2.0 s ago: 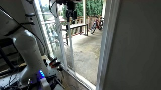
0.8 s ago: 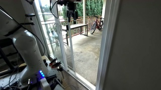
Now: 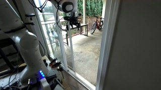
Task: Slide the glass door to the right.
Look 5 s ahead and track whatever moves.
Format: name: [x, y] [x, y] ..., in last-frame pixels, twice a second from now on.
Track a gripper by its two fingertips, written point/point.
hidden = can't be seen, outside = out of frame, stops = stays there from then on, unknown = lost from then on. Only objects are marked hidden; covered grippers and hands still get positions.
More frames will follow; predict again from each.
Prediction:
gripper: [78, 30]/[73, 29] [78, 32]/[72, 30] [77, 31]/[71, 30] [75, 31]/[69, 31] [73, 32]/[67, 32] [71, 33]/[65, 33] [69, 34]/[64, 34] [69, 33]/[63, 33] [66, 30]/[60, 31] [68, 29]/[62, 30] [71, 27]/[65, 27]

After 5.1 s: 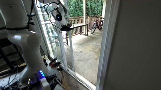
white-framed sliding door: [58, 30] [58, 30] [58, 30] [59, 30] [59, 30] [60, 30] [61, 31] [63, 31] stops
gripper: [71, 27]/[65, 27] [71, 24]/[66, 25] [71, 23]/[66, 24] [72, 22]/[67, 23] [72, 23]/[67, 24] [73, 23]/[68, 24] [76, 23]/[71, 24] [78, 24]/[73, 25] [80, 32]/[75, 33] [78, 37]/[73, 37] [76, 32]/[71, 32]

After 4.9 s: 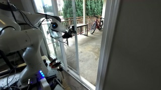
gripper: [76, 33]/[72, 34] [76, 30]/[71, 31] [76, 30]/[72, 30] [79, 29]/[74, 30] [78, 29]/[73, 30] [72, 27]/[67, 28] [73, 26]/[68, 27] [73, 26]/[69, 27] [72, 27]/[71, 27] [72, 27]/[72, 27] [72, 27]/[72, 28]

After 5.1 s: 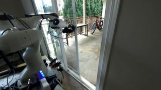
white-framed sliding door: [63, 31] [65, 32] [66, 32] [67, 32] [67, 32] [67, 32] [67, 32] [67, 32] [67, 32] [68, 32] [70, 33]
gripper: [73, 27]/[72, 27] [74, 28]/[74, 28] [76, 28]/[76, 28] [80, 28]/[80, 28] [81, 28]/[81, 28] [79, 28]/[79, 28] [78, 28]/[78, 28] [77, 28]/[77, 28] [78, 28]/[78, 28] [79, 28]/[79, 28] [83, 29]/[83, 29]

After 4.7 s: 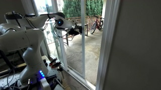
white-framed sliding door: [69, 32] [71, 33] stops
gripper: [81, 29]/[81, 29] [84, 29]/[84, 29] [88, 29]/[88, 29] [89, 30]/[89, 30] [84, 30]/[84, 30] [84, 30]/[84, 30] [85, 30]/[85, 30] [90, 30]/[90, 30] [86, 31]/[86, 31] [84, 30]/[84, 30] [85, 30]/[84, 30]

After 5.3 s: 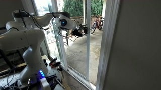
white-framed sliding door: [73, 33] [74, 34] [77, 35] [79, 35] stops
gripper: [86, 30]/[86, 30] [88, 30]/[88, 30] [92, 31]/[92, 31] [98, 32]/[98, 32] [102, 34]/[102, 34] [96, 35]/[96, 35] [93, 35]/[92, 35] [93, 35]/[92, 35] [90, 34]/[90, 34] [91, 31]/[91, 31] [92, 30]/[92, 30]

